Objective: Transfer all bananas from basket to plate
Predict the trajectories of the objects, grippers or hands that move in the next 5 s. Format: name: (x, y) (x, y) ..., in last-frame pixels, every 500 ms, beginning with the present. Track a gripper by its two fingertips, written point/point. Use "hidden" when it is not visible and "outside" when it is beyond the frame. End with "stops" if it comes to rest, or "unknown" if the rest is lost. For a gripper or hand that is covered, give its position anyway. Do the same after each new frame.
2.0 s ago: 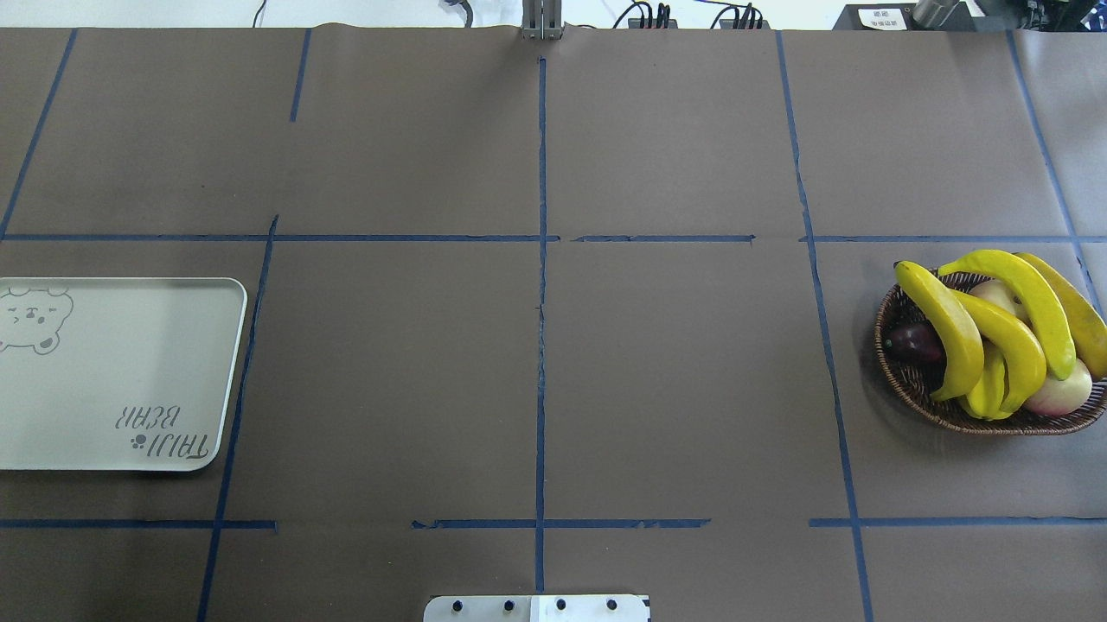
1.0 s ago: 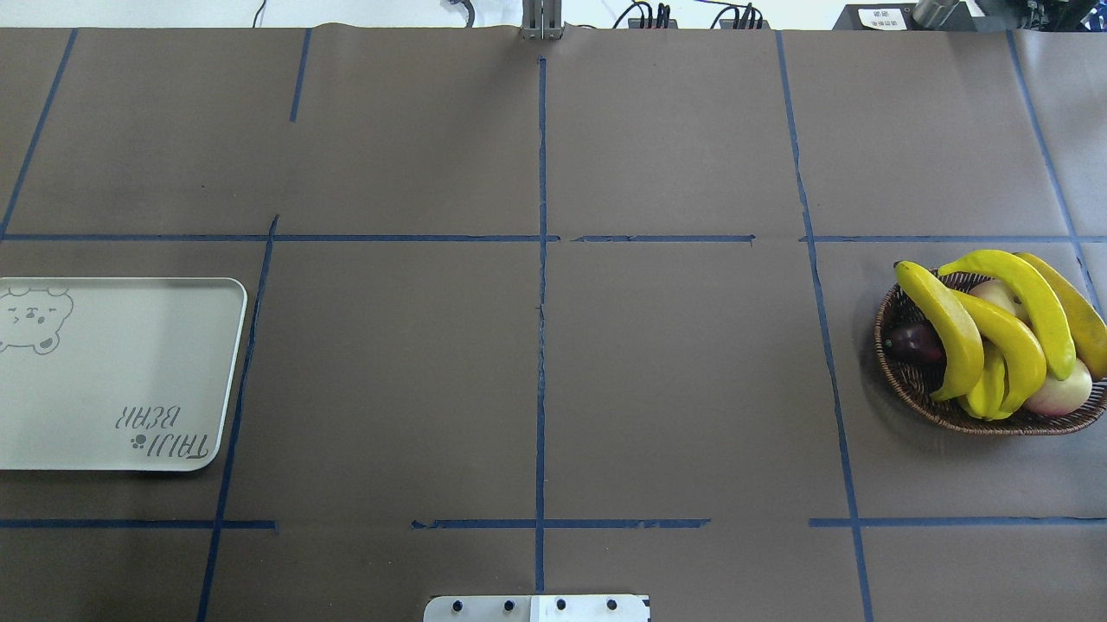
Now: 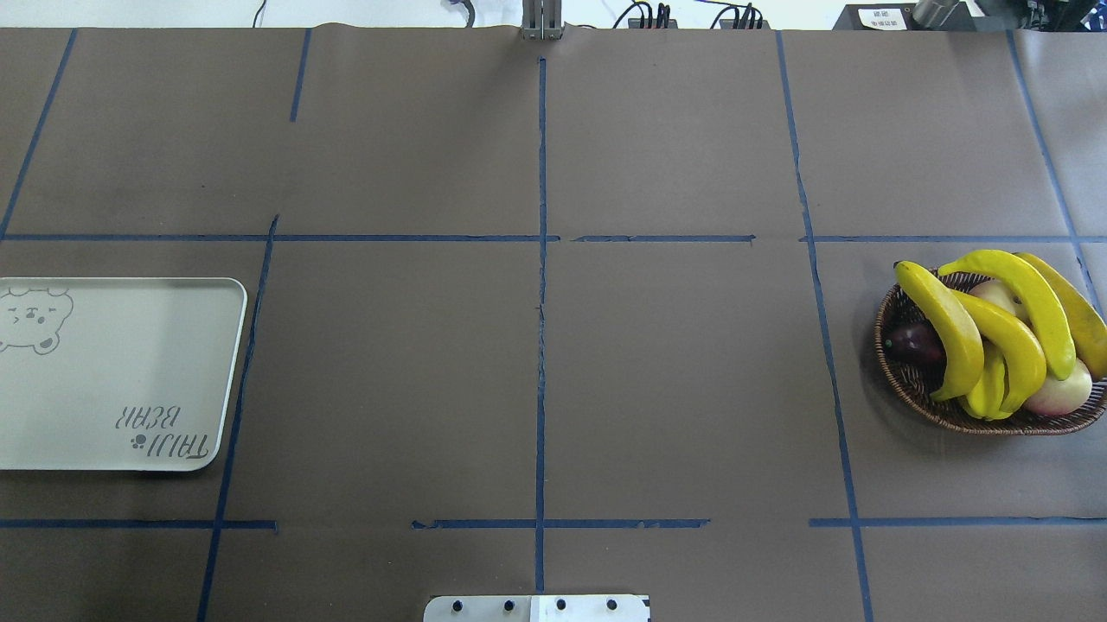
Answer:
robot's right gripper: outside outside outside outside (1069, 248)/outside (1027, 269)/(1086, 263) (1014, 285)/(1071, 277) (1007, 294)/(1059, 286) (1012, 296)/(1050, 289) stops

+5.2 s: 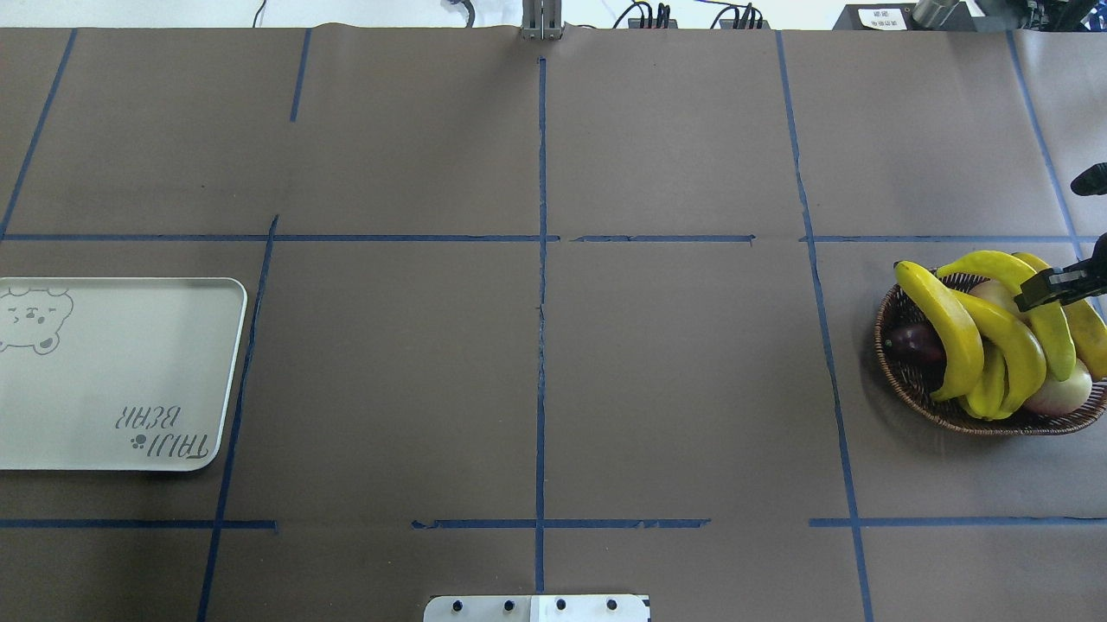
slender curved yellow banana: (1033, 297) (1033, 297) (1038, 291) (1050, 260) (1020, 203) (877, 158) (734, 179) (655, 211) (618, 233) (595, 241) (583, 240)
robot's left gripper: outside outside outside outside outside outside outside/(33, 125) (150, 148)/(198, 117) (287, 167)/(328, 112) (398, 218)/(438, 148) (482, 260)/(525, 190)
robot's right gripper: (1018, 304)/(1057, 297) (1018, 306)/(1056, 300) (1026, 301)/(1054, 297) (1052, 275)/(1081, 272) (1020, 211)/(1047, 207) (864, 160)/(893, 159) (709, 189)/(742, 192) (640, 222)/(676, 223) (606, 246)/(643, 247) (583, 252)/(620, 252) (572, 253)/(609, 253)

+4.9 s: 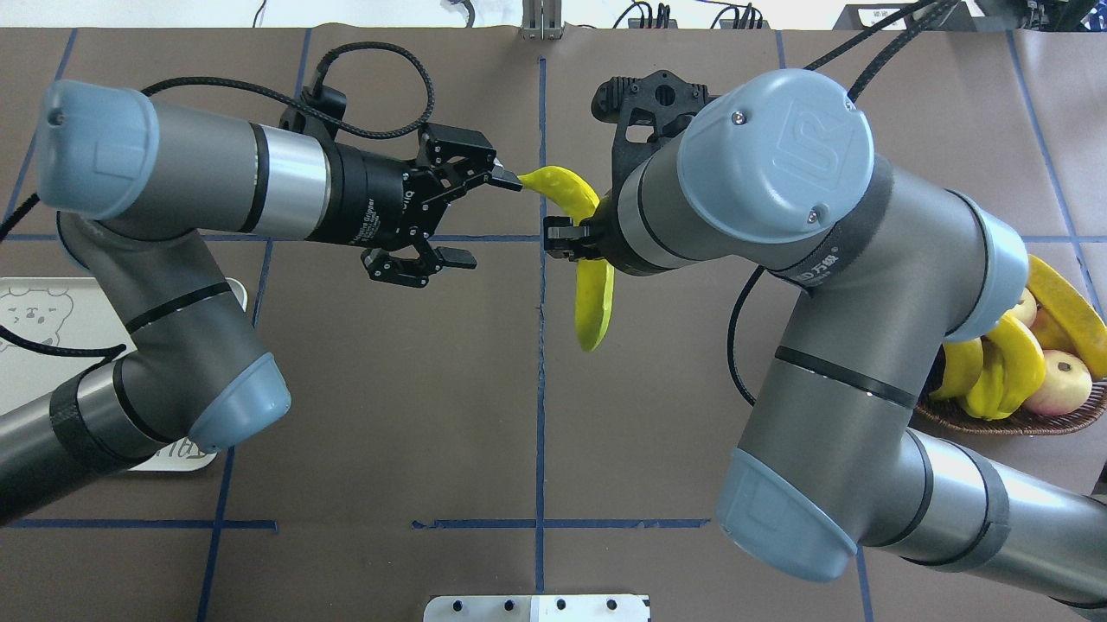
slender curved yellow banana: (585, 238) (576, 250) (567, 261) (562, 267) (558, 272) (555, 276) (555, 279) (553, 280) (543, 279) (417, 275) (316, 275)
robot's left gripper: (473, 257)/(515, 186) (496, 263)/(540, 194) (505, 260)/(548, 192) (518, 249)/(560, 181) (517, 249)/(560, 181) (519, 251)/(562, 185) (540, 245)/(563, 211) (542, 246)/(560, 218) (533, 241)/(552, 214) (430, 237)/(451, 214) (238, 254)/(258, 232)
robot's right gripper: (574, 252)/(611, 252) (564, 262)/(602, 261) (555, 272)/(593, 271) (546, 281)/(584, 280) (544, 286)/(583, 284) (544, 287)/(582, 286) (544, 288)/(582, 287) (531, 292)/(606, 288) (538, 300)/(629, 295) (588, 278)/(680, 276) (640, 253)/(730, 257)

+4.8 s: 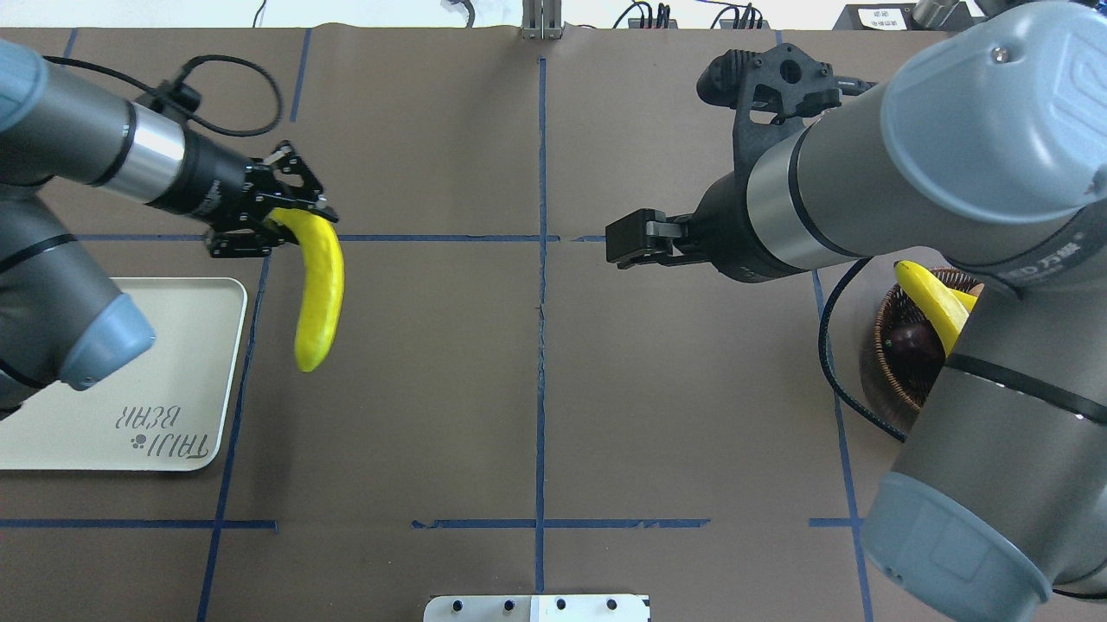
slender curved yellow banana: (316, 275) hidden hidden hidden hidden (1, 344) (7, 352) (12, 361) stops
robot's left gripper: (324, 241)/(344, 219) (135, 284)/(157, 264) (9, 310)/(35, 295) outside outside/(0, 302) outside/(14, 301) (12, 329)/(38, 318) (3, 335)/(41, 318) outside/(48, 309) outside/(35, 283) outside
robot's right gripper: (621, 259)/(712, 261) (666, 249)/(755, 254) (678, 250)/(766, 255) (678, 250)/(766, 256) (681, 250)/(768, 256) (682, 250)/(770, 256) (700, 247)/(788, 250) (722, 242)/(809, 245) (750, 239)/(836, 236) (838, 237)/(920, 223) (960, 251)/(1039, 232)

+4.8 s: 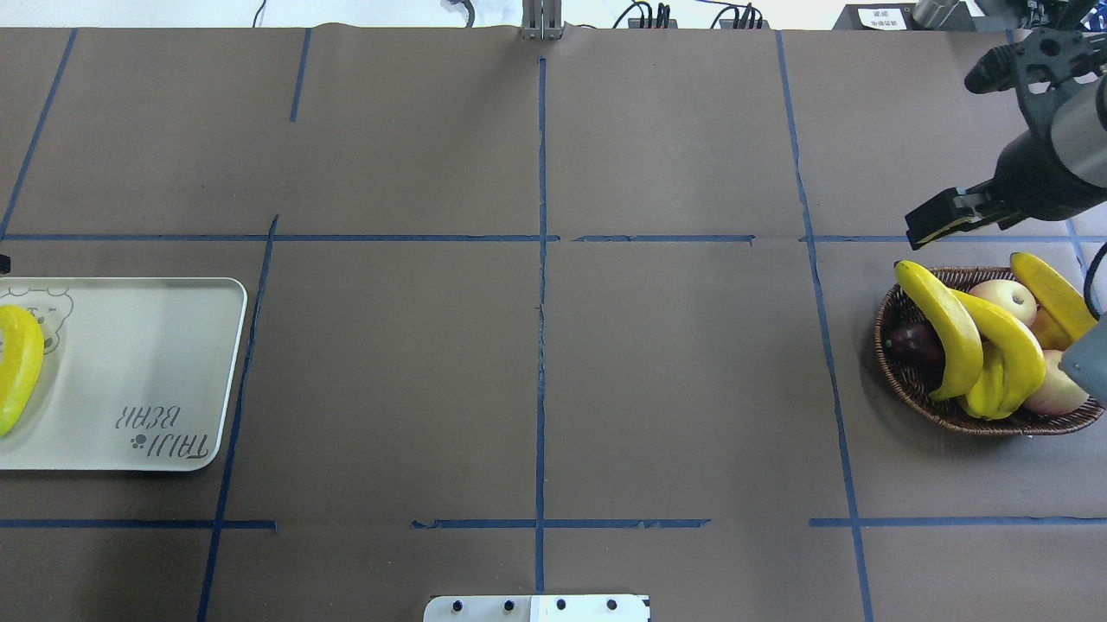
robot's left gripper: outside/(8, 268) outside outside stops
robot's right gripper: (910, 242)/(991, 223) (1000, 277)/(1075, 260) (1019, 322)/(1081, 308) (1019, 335)/(1078, 323) (1016, 347)/(1076, 337) (1007, 356)/(1065, 345) (1002, 366)/(1060, 355) (999, 372)/(1057, 360) (1002, 374)/(1044, 366) (1008, 373)/(1034, 368) (1012, 370)/(1038, 364)

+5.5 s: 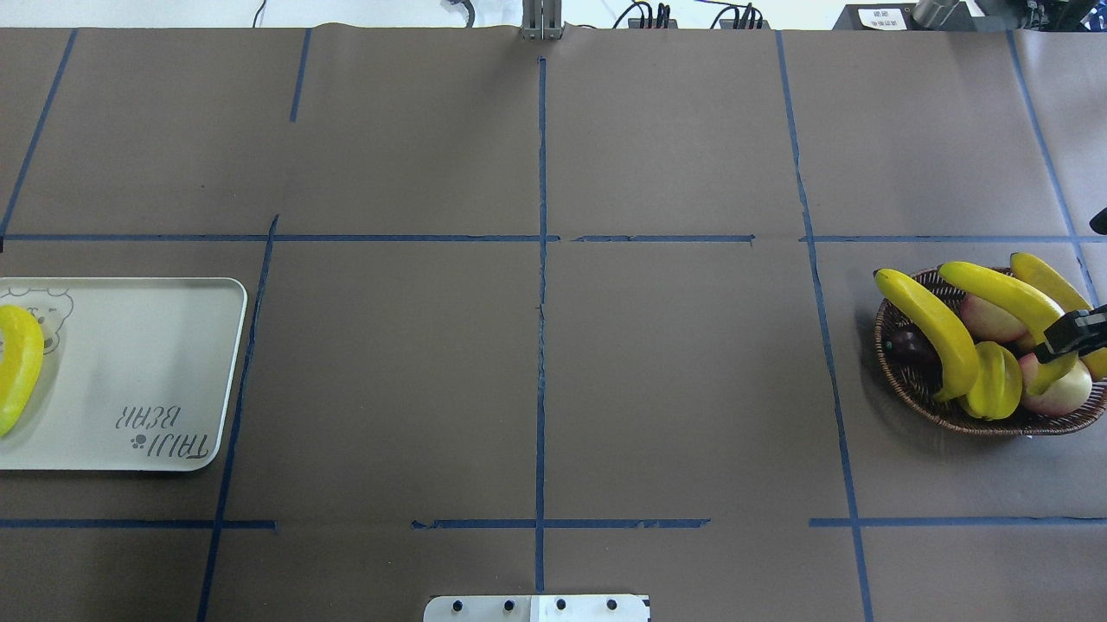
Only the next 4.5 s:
thick yellow banana: (1026, 313) (1013, 253) (911, 194) (754, 189) (666, 209) (628, 217) (609, 232) (599, 240) (596, 246) (594, 251)
robot's left gripper: outside outside outside/(28, 209) (90, 178)/(141, 139) (270, 176)/(317, 115) (415, 214)/(462, 148) (496, 224)/(543, 157) (534, 221)/(583, 155) (554, 233)/(603, 169) (567, 228)/(595, 193)
robot's right gripper: (1037, 354)/(1065, 350) (1026, 305)/(1053, 300) (930, 235)/(955, 229) (744, 245)/(774, 247) (651, 261)/(685, 265) (619, 271)/(655, 275) (601, 288)/(637, 291) (593, 296)/(629, 298) (587, 301)/(624, 303) (585, 302)/(622, 305)

